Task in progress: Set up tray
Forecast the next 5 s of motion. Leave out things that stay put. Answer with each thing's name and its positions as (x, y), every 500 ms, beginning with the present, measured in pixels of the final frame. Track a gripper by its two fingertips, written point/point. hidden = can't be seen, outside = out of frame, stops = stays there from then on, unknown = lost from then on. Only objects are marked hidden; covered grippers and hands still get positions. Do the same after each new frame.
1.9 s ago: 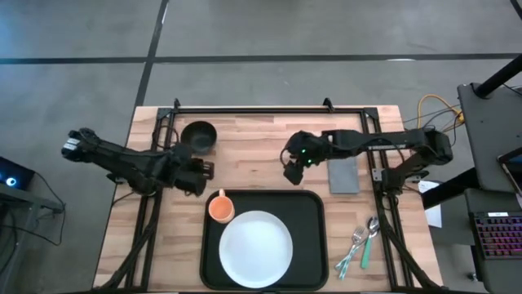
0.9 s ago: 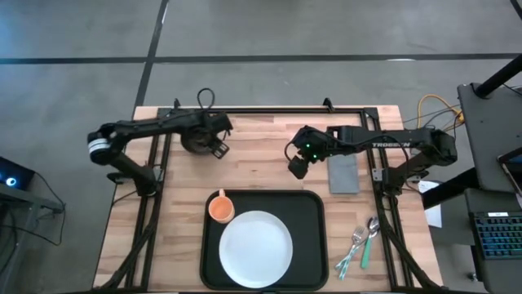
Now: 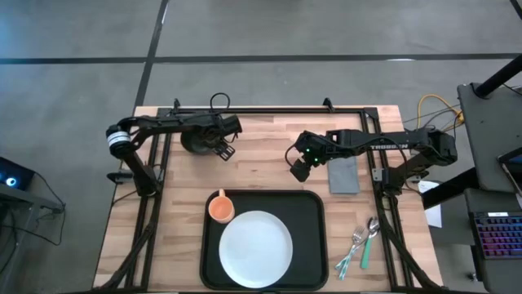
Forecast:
black bowl: (199, 137) (199, 136) (206, 135) (236, 149) (251, 191) (259, 226) (254, 242) stops
robot's left gripper: (212, 143)/(218, 148) (213, 145)/(215, 147) (216, 146)/(216, 146) (242, 174)/(242, 174) (256, 223)/(256, 223) (254, 259)/(254, 259) (254, 268)/(254, 268) (251, 268)/(251, 268) (251, 266)/(251, 272) (250, 265)/(250, 277) (249, 262)/(250, 275)
robot's right gripper: (295, 167)/(302, 159) (295, 166)/(301, 159) (295, 165)/(302, 158) (296, 163)/(302, 155) (298, 160)/(303, 153) (307, 166)/(311, 159) (306, 182)/(311, 175) (315, 197)/(320, 189) (318, 204)/(324, 197) (319, 203)/(324, 195) (337, 186)/(344, 180)

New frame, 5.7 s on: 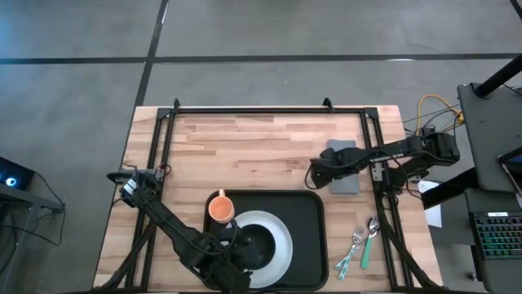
grey napkin: (343, 167) (343, 167) (343, 166) (334, 177) (320, 206) (308, 231) (305, 238) stops
robot's left gripper: (250, 259)/(252, 271) (250, 258)/(252, 271) (250, 258)/(252, 271) (250, 258)/(252, 271) (251, 254)/(253, 267) (247, 259)/(250, 272) (241, 268)/(244, 281) (239, 269)/(242, 282) (238, 268)/(242, 281) (239, 259)/(245, 269) (249, 197)/(253, 207)
robot's right gripper: (327, 174)/(335, 170) (329, 175)/(337, 172) (336, 170)/(338, 169) (329, 174)/(329, 174) (314, 210)/(314, 210) (299, 238)/(299, 238) (301, 241)/(301, 241) (294, 247)/(300, 242) (317, 244)/(318, 234) (345, 234)/(350, 226) (355, 229)/(363, 228)

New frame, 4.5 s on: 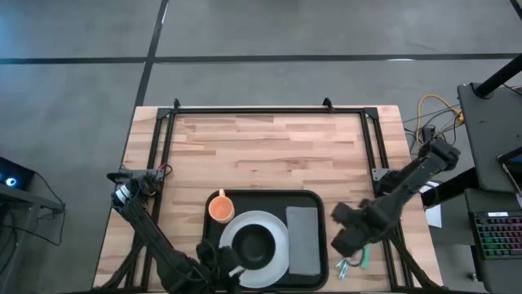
fork with patterned teal handle: (351, 252) (351, 252) (351, 252) (351, 252) (351, 252) (355, 254) (336, 251) (312, 247) (296, 247) (298, 245) (295, 240)
robot's left gripper: (239, 259)/(245, 269) (249, 197)/(253, 207) (236, 155)/(240, 164) (223, 154)/(226, 163) (223, 156)/(225, 165) (222, 156)/(224, 165) (222, 156)/(224, 165) (221, 157)/(223, 166) (218, 159)/(220, 169) stops
robot's right gripper: (345, 234)/(350, 226) (355, 229)/(363, 228) (357, 234)/(367, 233) (347, 250)/(357, 250) (347, 255)/(354, 255) (354, 254)/(354, 254) (344, 251)/(345, 251) (303, 239)/(303, 239) (293, 246)/(293, 246) (295, 252)/(296, 252) (294, 236)/(294, 236)

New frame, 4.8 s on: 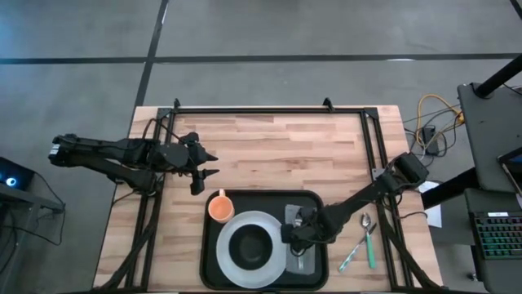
fork with patterned teal handle: (299, 239) (289, 242) (302, 250) (299, 246) (300, 247) (300, 247) (299, 247) (296, 244) stops
robot's right gripper: (300, 240)/(300, 240) (289, 244)/(290, 244) (302, 251)/(302, 251) (298, 246)/(299, 246) (295, 248)/(300, 249) (312, 250)/(315, 249) (312, 239)/(313, 238) (305, 237)/(306, 236) (327, 252)/(330, 251) (345, 258)/(354, 258) (347, 255)/(357, 255)

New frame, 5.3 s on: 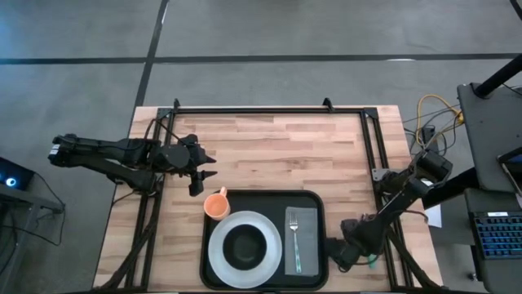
knife with patterned teal handle: hidden (353, 236) (343, 232) (344, 225) (344, 215) (334, 217) (323, 219) (310, 233) (302, 242) stops
spoon with green handle: (369, 241) (356, 233) (343, 228) (342, 218) (343, 199) (343, 185) (343, 171) stops
robot's right gripper: (345, 251)/(353, 251) (334, 249)/(341, 248) (340, 246)/(341, 245) (338, 234)/(338, 234) (344, 226)/(344, 226) (334, 219)/(335, 219) (324, 225)/(324, 225) (301, 245)/(302, 245) (301, 248)/(302, 248) (306, 241)/(313, 241) (337, 196)/(344, 197)

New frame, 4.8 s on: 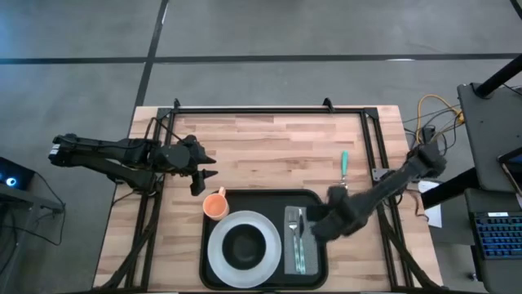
spoon with green handle: (343, 172) (343, 172) (343, 172) (343, 172) (332, 168) (315, 162) (314, 162) (313, 162) (313, 165) (315, 172) (316, 177)
robot's left gripper: (216, 163)/(218, 171) (216, 162)/(218, 171) (216, 163)/(218, 171) (216, 161)/(219, 169) (216, 159)/(219, 168) (216, 159)/(219, 168) (216, 158)/(220, 165) (220, 159)/(224, 167) (226, 160)/(230, 168) stops
robot's right gripper: (326, 213)/(333, 214) (344, 184)/(351, 185) (342, 168)/(348, 169) (341, 166)/(347, 166) (334, 164)/(336, 165) (314, 157)/(322, 157) (320, 156)/(319, 148) (320, 160)/(315, 153) (319, 163)/(315, 158) (318, 165)/(319, 163) (316, 187)/(318, 188)

